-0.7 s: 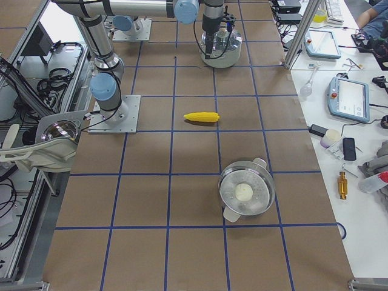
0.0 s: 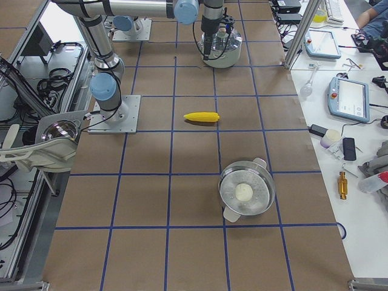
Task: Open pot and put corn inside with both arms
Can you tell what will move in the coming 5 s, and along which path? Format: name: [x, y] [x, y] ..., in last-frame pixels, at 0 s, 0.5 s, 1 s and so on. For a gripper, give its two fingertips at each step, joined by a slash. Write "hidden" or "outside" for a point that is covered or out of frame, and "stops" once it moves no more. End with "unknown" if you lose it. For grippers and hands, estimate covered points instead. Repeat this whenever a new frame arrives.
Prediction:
yellow corn cob: [202, 117] [202, 117] [202, 117] [202, 117] [202, 117] [202, 117] [202, 117] [202, 117] [202, 117] [205, 114] [212, 110]
glass pot lid: [221, 38] [221, 38] [221, 38] [221, 38] [221, 38] [221, 38] [221, 38] [221, 38] [221, 38] [221, 30] [220, 17]
left gripper: [206, 59]/[206, 52] [209, 59]/[209, 52] [210, 60]/[210, 52] [210, 60]/[210, 53] [209, 61]/[209, 53] [211, 73]/[211, 65] [213, 88]/[213, 80] [215, 104]/[215, 95] [209, 115]/[209, 108] [208, 117]/[208, 111] [214, 114]/[214, 107]
right gripper: outside outside outside outside outside outside outside [225, 33]/[222, 28] [224, 34]/[222, 30] [223, 27]/[221, 23] [222, 13]/[220, 10]

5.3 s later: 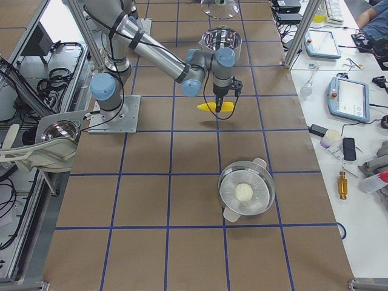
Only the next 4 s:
yellow corn cob: [216, 107] [226, 63] [229, 41] [226, 43] [223, 45] stops
glass pot lid: [219, 7] hidden [212, 14] [211, 16] stops
left gripper: [218, 112]/[218, 105] [228, 68]/[227, 61] [233, 43]/[231, 38] [231, 40]/[228, 35] [229, 38]/[225, 33] [231, 47]/[229, 40] [225, 51]/[224, 44] [213, 52]/[213, 45] [201, 54]/[202, 46]
right gripper: [221, 4]/[219, 1] outside [213, 10]/[211, 7] [213, 13]/[211, 10] stops

